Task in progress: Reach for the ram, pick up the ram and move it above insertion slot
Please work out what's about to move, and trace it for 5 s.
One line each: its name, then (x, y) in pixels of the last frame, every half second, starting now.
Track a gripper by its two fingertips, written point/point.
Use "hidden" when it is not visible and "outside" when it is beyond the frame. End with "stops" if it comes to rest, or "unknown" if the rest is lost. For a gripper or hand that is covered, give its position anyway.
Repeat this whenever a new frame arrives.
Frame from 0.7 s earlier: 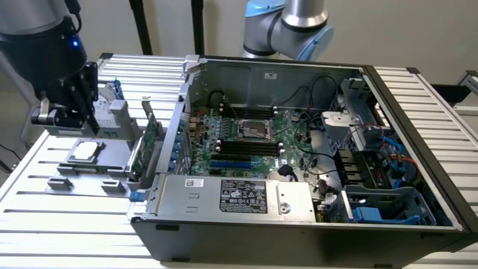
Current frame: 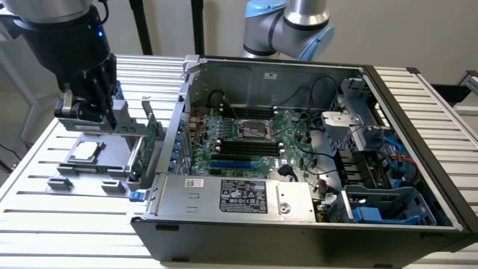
green RAM stick: (105, 127) (117, 124) (131, 123) (146, 123) (161, 122) (176, 122) (189, 120) (198, 116) (208, 112) (219, 110) (231, 109)
gripper: (109, 127)/(108, 129) (123, 124)/(122, 126) (137, 122)/(136, 124) (152, 122)/(152, 124) (167, 122)/(167, 124) (182, 122)/(182, 124) (195, 120)/(195, 122) (204, 116)/(204, 118) (213, 113)/(213, 114) (225, 111)/(224, 113) (236, 109)/(236, 111)

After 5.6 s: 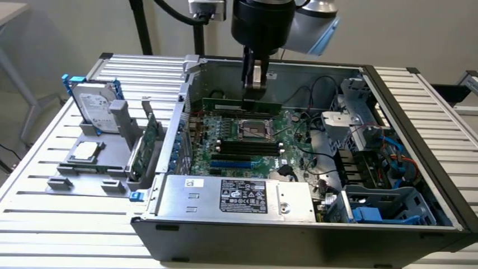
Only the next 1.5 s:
green RAM stick: (242, 106) (247, 102) (250, 99) (251, 99)
gripper: (249, 107)/(249, 109) (256, 103)/(256, 105) (258, 99)/(258, 101) (258, 99)/(258, 100)

